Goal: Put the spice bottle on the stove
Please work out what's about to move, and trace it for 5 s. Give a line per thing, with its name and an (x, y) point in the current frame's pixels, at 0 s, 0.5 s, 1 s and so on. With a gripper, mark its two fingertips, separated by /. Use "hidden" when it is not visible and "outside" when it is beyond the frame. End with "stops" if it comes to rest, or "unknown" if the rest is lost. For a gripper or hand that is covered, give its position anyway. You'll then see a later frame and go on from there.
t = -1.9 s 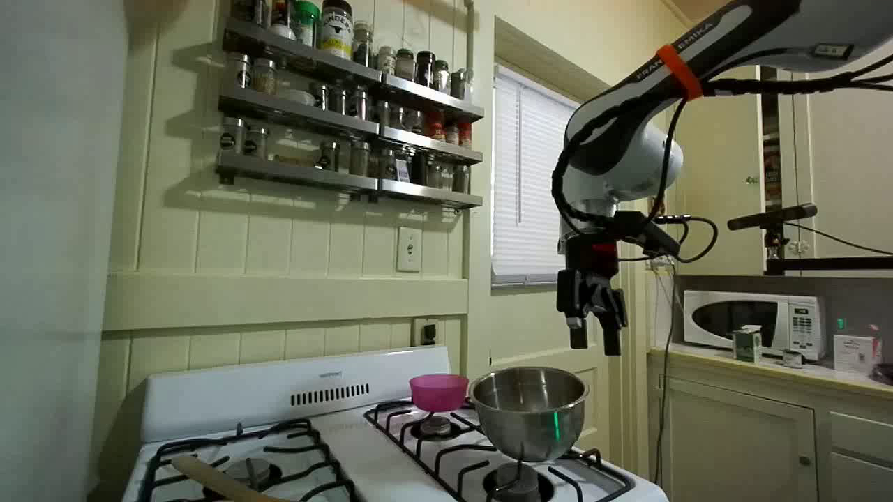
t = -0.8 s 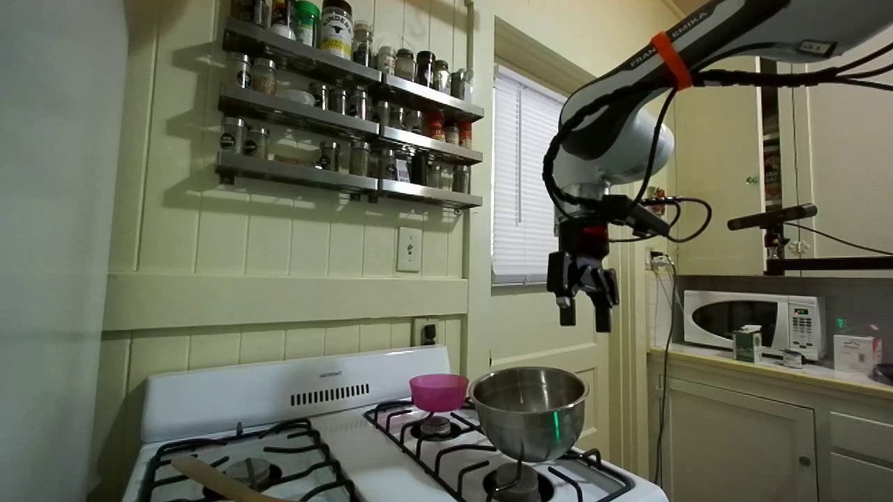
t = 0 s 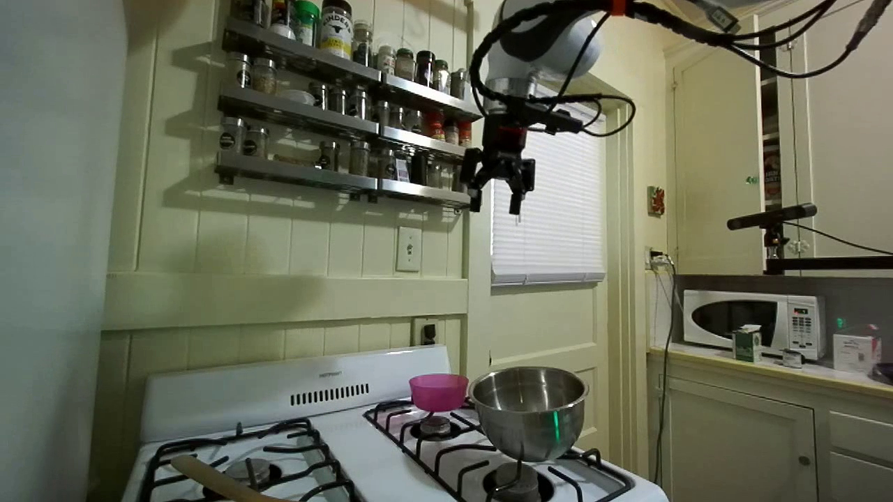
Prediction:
gripper: (514, 216)/(478, 214) (471, 173)/(437, 175) (474, 176)/(440, 178) (472, 148)/(439, 150) (437, 112)/(405, 112) (420, 110)/(390, 110) (416, 100)/(386, 98) (412, 112)/(382, 110) (413, 108)/(382, 105) (413, 113)/(386, 109) (409, 119)/(390, 115)

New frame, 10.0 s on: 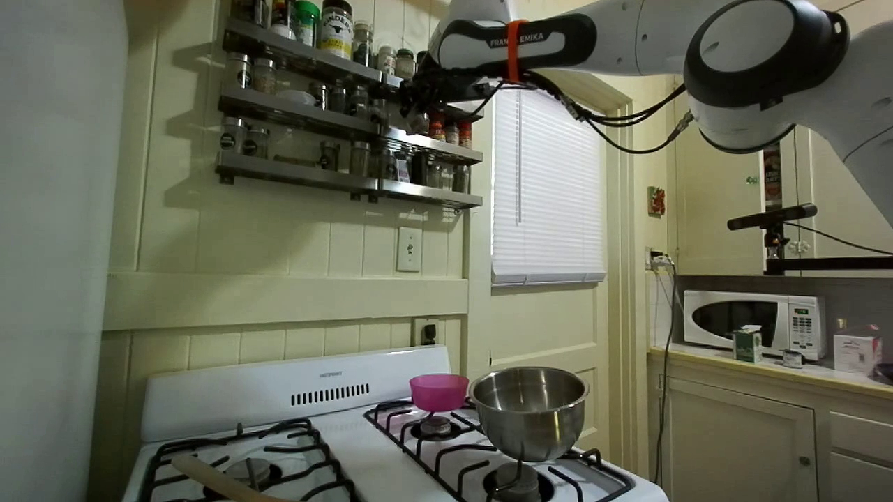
glass spice bottle: (399, 116) (401, 112) (367, 80) (348, 88) (377, 146) (399, 191) (404, 227) (386, 282) (371, 317) hidden hidden
gripper: (418, 112)/(404, 115) (417, 109)/(403, 111) (367, 74)/(352, 68) (350, 85)/(331, 73) (385, 140)/(364, 132) (411, 208)/(388, 202) (420, 214)/(397, 210) (395, 273)/(372, 276) (376, 315)/(353, 321) (374, 316)/(352, 323) (361, 334)/(339, 343)

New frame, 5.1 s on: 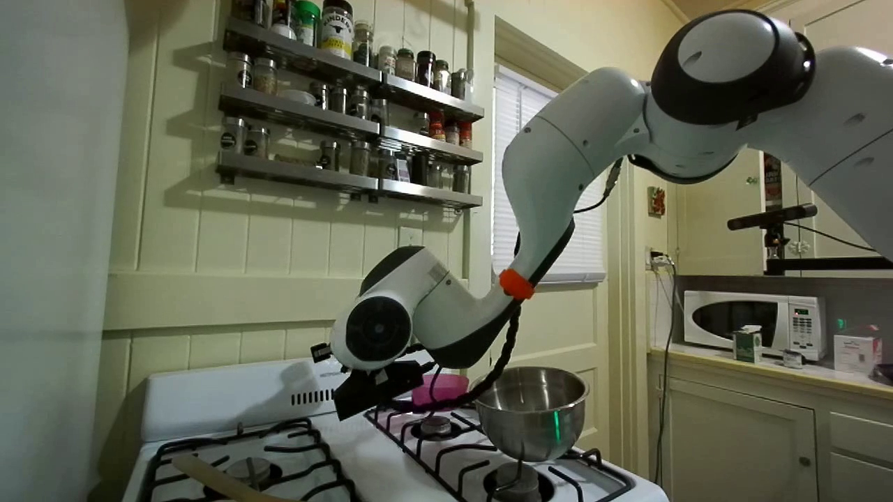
gripper: (357, 339)/(335, 347) (345, 347)/(322, 351) (345, 361)/(321, 363) (344, 375)/(320, 377) (347, 389)/(323, 390) (350, 392)/(326, 393) (347, 392)/(323, 394) (344, 392)/(320, 395) stops

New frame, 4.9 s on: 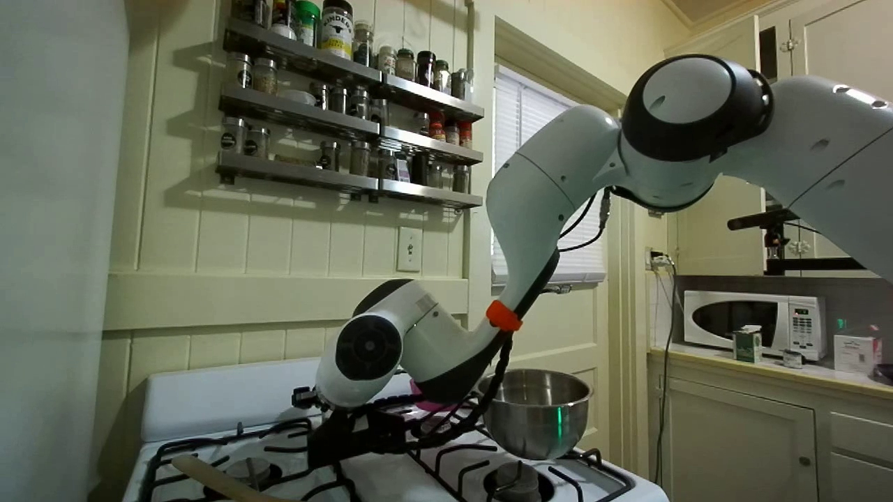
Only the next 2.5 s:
gripper: (343, 396)/(318, 401) (346, 397)/(321, 403) (355, 399)/(316, 410) (360, 397)/(312, 412) (348, 367)/(299, 378) (309, 286)/(256, 279)

